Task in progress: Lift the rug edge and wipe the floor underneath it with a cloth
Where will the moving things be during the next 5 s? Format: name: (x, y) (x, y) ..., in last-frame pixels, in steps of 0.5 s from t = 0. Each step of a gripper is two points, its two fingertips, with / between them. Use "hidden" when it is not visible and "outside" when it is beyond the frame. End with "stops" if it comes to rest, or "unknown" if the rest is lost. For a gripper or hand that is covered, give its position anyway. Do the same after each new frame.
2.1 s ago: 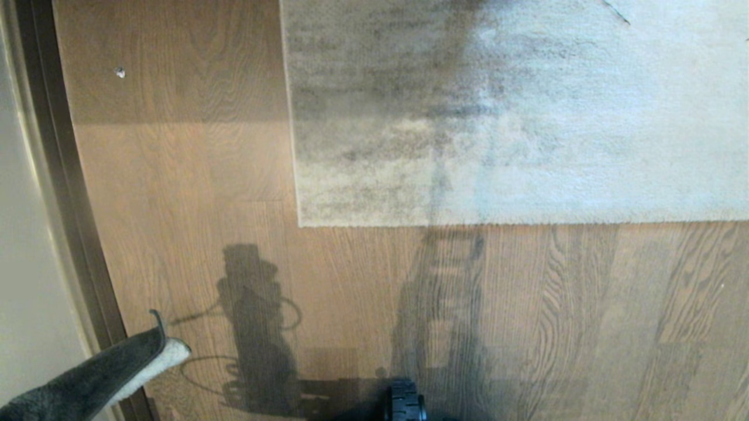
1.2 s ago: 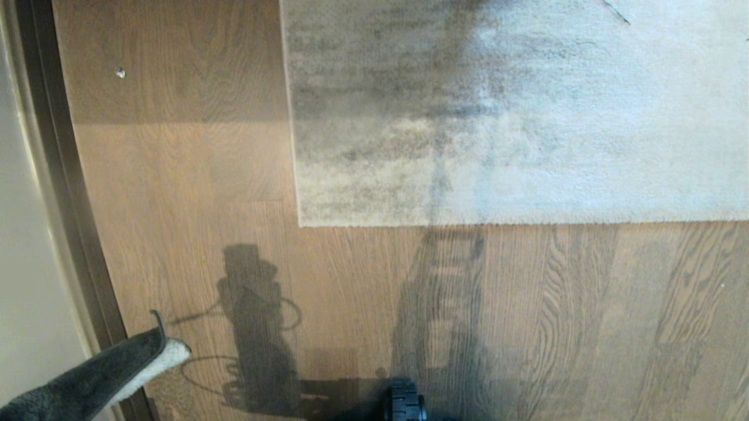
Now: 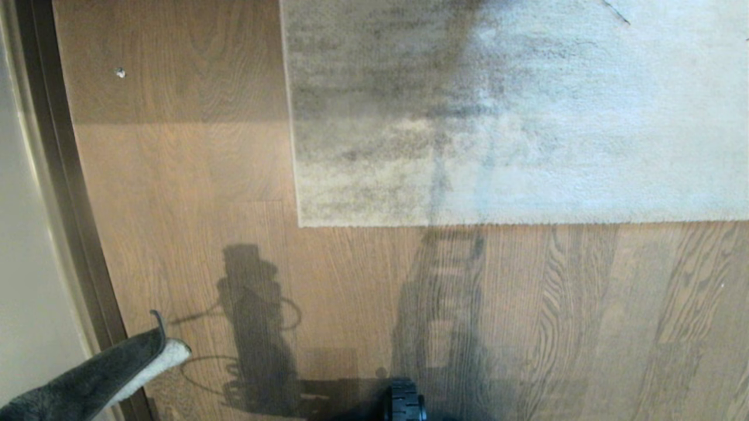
robot's right gripper: outside outside outside outside outside (727, 369)/(729, 368) (638, 328)/(639, 327) (537, 326)/(538, 325) (489, 331)/(509, 316) (471, 354)/(499, 330) (466, 355)/(497, 333)

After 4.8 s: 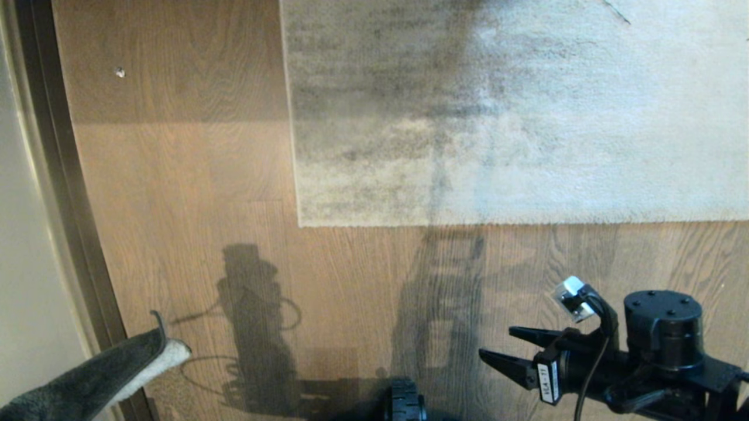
robot's right gripper: (466, 352)/(496, 329) (465, 364)/(497, 342) (448, 349)/(483, 335) (447, 320)/(489, 314) (457, 289)/(499, 300) (456, 285)/(495, 304) (457, 272)/(493, 295) (457, 270)/(493, 295) (456, 270)/(490, 295) (451, 263)/(484, 289) (446, 261)/(479, 286)

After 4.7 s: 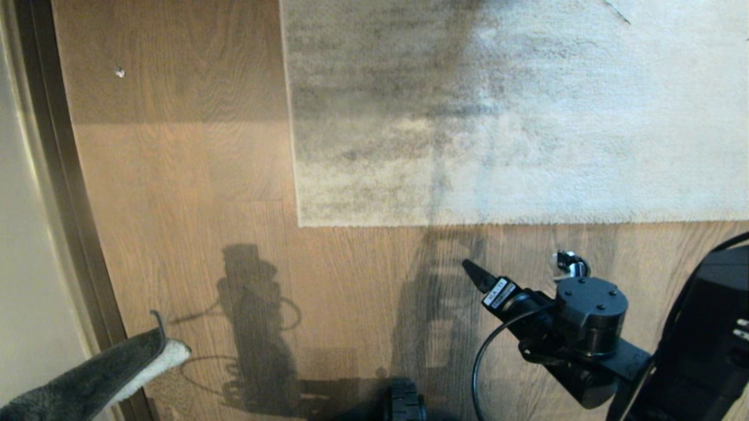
robot's right gripper: (449, 262)/(482, 288) (443, 260)/(475, 286) (437, 240)/(468, 267) (436, 226)/(464, 256) (426, 224)/(454, 254) (416, 226)/(444, 254) (406, 223)/(434, 251) (401, 212)/(428, 241) (399, 200)/(425, 229) (401, 191)/(427, 219) (405, 175)/(430, 206)

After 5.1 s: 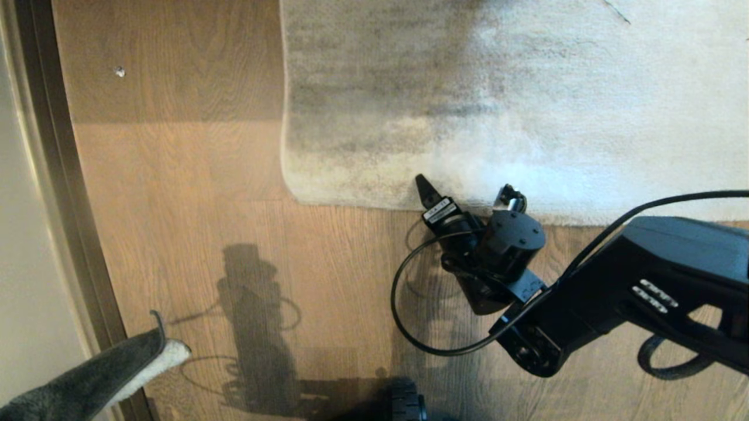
beige and gray rug: (517, 109) (519, 104) (521, 102) (523, 99) (523, 98) (524, 95) (529, 95) (535, 92) (542, 89) (530, 94) (526, 98)
robot's right gripper: (405, 173)/(431, 203) (408, 154)/(434, 187) (402, 147)/(430, 178) (397, 126)/(426, 158) (383, 132)/(419, 155) (371, 137)/(412, 152) (369, 142)/(411, 155) (377, 117)/(417, 134) (380, 83)/(420, 104) (374, 124)/(413, 142) (391, 125)/(420, 157)

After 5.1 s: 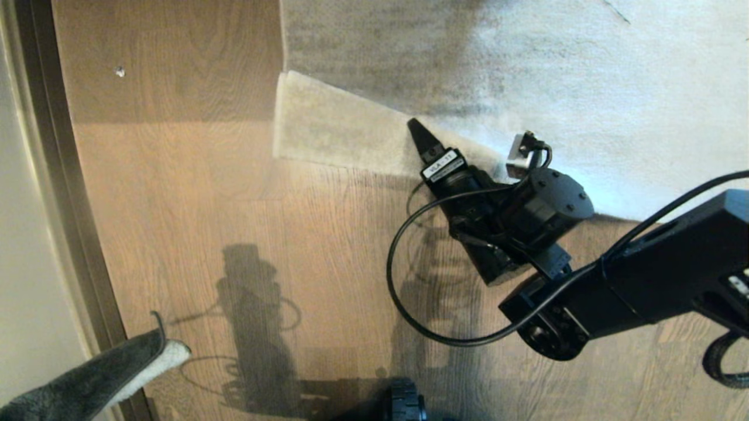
beige and gray rug: (525, 99) (521, 102) (519, 103) (518, 104) (518, 104) (519, 106) (527, 102) (536, 97) (547, 93) (559, 90) (567, 89)
robot's right gripper: (396, 120)/(422, 156) (388, 119)/(411, 160) (365, 119)/(389, 160) (348, 128)/(374, 166) (355, 141)/(367, 159) (361, 147)/(365, 154) (375, 131)/(379, 138) (405, 96)/(407, 105) (432, 73)/(432, 84) (454, 57)/(452, 69) (467, 56)/(463, 69)

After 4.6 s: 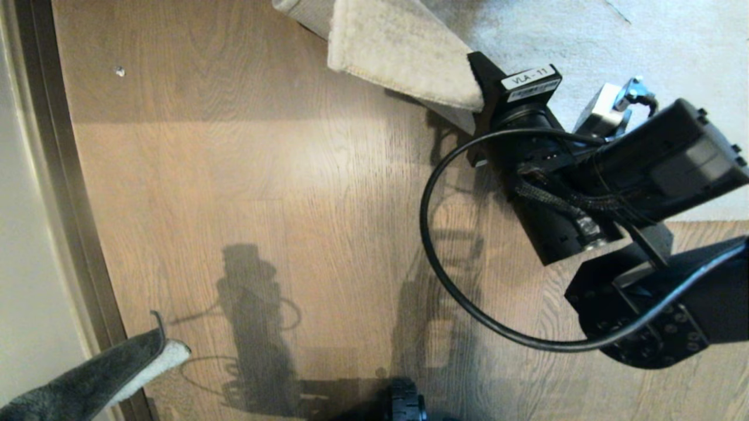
beige and gray rug: (562, 89) (568, 89) (574, 90) (580, 90) (589, 91) stops
gray and white cloth: (96, 381) (96, 381) (96, 381) (96, 381) (96, 381) (96, 381) (97, 381) (98, 380) (76, 352) (80, 308) (136, 282)
robot's left gripper: outside outside outside outside outside outside outside outside outside (27, 320)/(33, 322) (150, 287)/(153, 290)
robot's right gripper: (457, 59)/(455, 72) (468, 56)/(464, 69) (473, 51)/(469, 65) (483, 46)/(479, 59) (512, 25)/(505, 40) (525, 23)/(517, 37) (509, 39)/(502, 52) (508, 43)/(502, 55) (509, 42)/(503, 54) (512, 33)/(506, 46) (517, 19)/(510, 32)

